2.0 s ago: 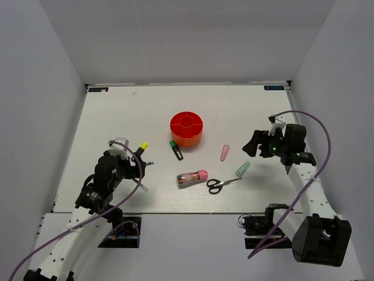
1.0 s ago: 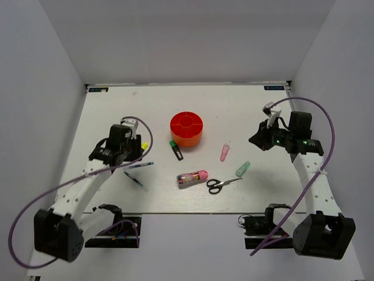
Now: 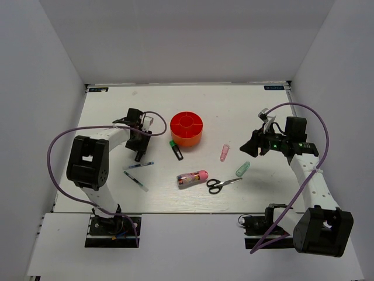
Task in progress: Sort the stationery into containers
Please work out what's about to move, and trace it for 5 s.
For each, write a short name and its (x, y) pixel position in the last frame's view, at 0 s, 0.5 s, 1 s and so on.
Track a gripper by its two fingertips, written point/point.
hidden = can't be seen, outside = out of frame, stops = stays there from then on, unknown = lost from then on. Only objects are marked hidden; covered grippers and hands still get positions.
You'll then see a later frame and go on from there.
black highlighter with yellow cap: (141, 152) (140, 151) (142, 149) (157, 127) (174, 115) (176, 118) (176, 122) (177, 129) stops
robot's left gripper: (137, 150)/(145, 153) (139, 148)/(143, 150) (140, 147)/(145, 148) (158, 122)/(163, 122) (174, 113)/(179, 113) (177, 115)/(181, 115) (175, 119)/(179, 119) (171, 122)/(181, 122) (170, 118)/(170, 118) (162, 163)/(173, 157) (179, 158)/(179, 158)

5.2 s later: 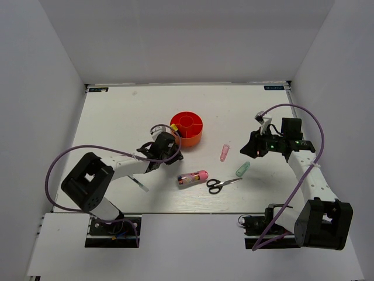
black highlighter with green cap: (176, 150) (176, 150) (172, 150) (166, 150) (166, 150) (166, 150) (166, 150) (166, 150) (166, 150) (161, 153) (164, 136)
robot's left gripper: (182, 155)/(182, 155) (182, 151)/(182, 151) (176, 152)/(176, 152) (171, 146)/(171, 146) (164, 137)/(171, 138) (163, 147)/(169, 150) (162, 147)/(169, 151) (165, 145)/(172, 150) (167, 144)/(172, 148) (163, 149)/(167, 151) (163, 126)/(168, 127)

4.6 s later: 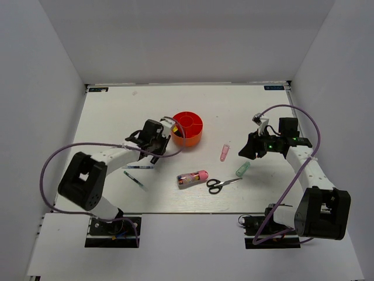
black highlighter with green cap: (159, 155) (166, 128) (183, 117) (183, 118) (183, 119) (180, 118) (178, 119) (178, 119) (177, 119) (177, 121) (178, 125)
robot's left gripper: (161, 148)/(165, 150) (165, 121)/(169, 121) (181, 111)/(186, 111) (183, 112)/(187, 113) (182, 113)/(187, 115) (179, 112)/(183, 113) (178, 113)/(182, 114) (178, 115)/(182, 116) (177, 115)/(181, 116) (177, 116)/(181, 117) (176, 119)/(180, 120)

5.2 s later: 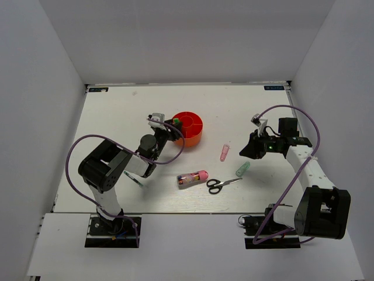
thin green pen: (136, 181) (136, 181) (136, 181) (136, 181) (136, 181) (136, 181) (136, 181) (136, 181) (136, 181) (136, 181) (137, 190)
robot's left gripper: (173, 119)/(182, 121) (171, 118)/(183, 120) (173, 116)/(181, 119) (155, 166)/(155, 166) (136, 168)/(142, 166) (141, 157)/(147, 158) (146, 160)/(148, 163) (147, 162)/(149, 166) (146, 165)/(149, 170) (146, 164)/(148, 168) (146, 163)/(146, 163)
robot's right gripper: (240, 153)/(241, 152) (239, 154)/(241, 152) (236, 156)/(244, 149) (233, 155)/(233, 155) (233, 154)/(239, 151) stops

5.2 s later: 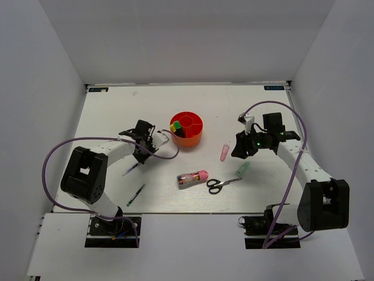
thin blue pen: (134, 166) (146, 139) (163, 107) (172, 98) (174, 101) (176, 107) (180, 113) (183, 115) stops
robot's left gripper: (143, 160)/(143, 160) (150, 127)/(150, 127) (164, 94)/(164, 94) (171, 87)/(171, 87) (172, 91)/(172, 91) (177, 98)/(177, 98) (179, 104)/(179, 104) (177, 108)/(182, 109) (163, 117)/(166, 118) (135, 173)/(144, 174) (132, 181)/(143, 183)
robot's right gripper: (232, 154)/(237, 150) (233, 153)/(235, 151) (234, 153)/(234, 153) (233, 153)/(234, 153) (233, 154)/(234, 153) (232, 155)/(235, 152) (231, 156)/(236, 151) (230, 157)/(237, 151) (231, 155)/(233, 152) (223, 139)/(223, 139) (225, 145)/(231, 144)

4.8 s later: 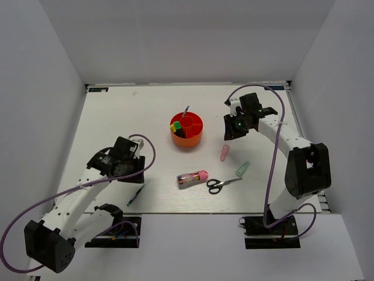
thin green pen: (137, 194) (137, 194) (137, 194) (137, 194) (137, 194) (137, 194) (138, 194) (144, 174) (164, 116) (175, 99) (179, 101)
robot's left gripper: (133, 180)/(143, 181) (135, 184)/(142, 186) (140, 181)/(146, 183) (140, 182)/(146, 184) (139, 187)/(143, 189) (137, 191)/(141, 192) (139, 192)/(139, 192) (146, 171)/(146, 171) (164, 115)/(164, 115) (176, 97)/(177, 97) (180, 100)/(180, 100)
robot's right gripper: (225, 139)/(229, 138) (226, 146)/(231, 145) (226, 144)/(230, 143) (225, 144)/(230, 143) (226, 143)/(230, 142) (226, 142)/(230, 141) (227, 140)/(231, 140) (228, 140)/(231, 140) (224, 144)/(224, 144) (225, 145)/(225, 145) (227, 144)/(227, 144)

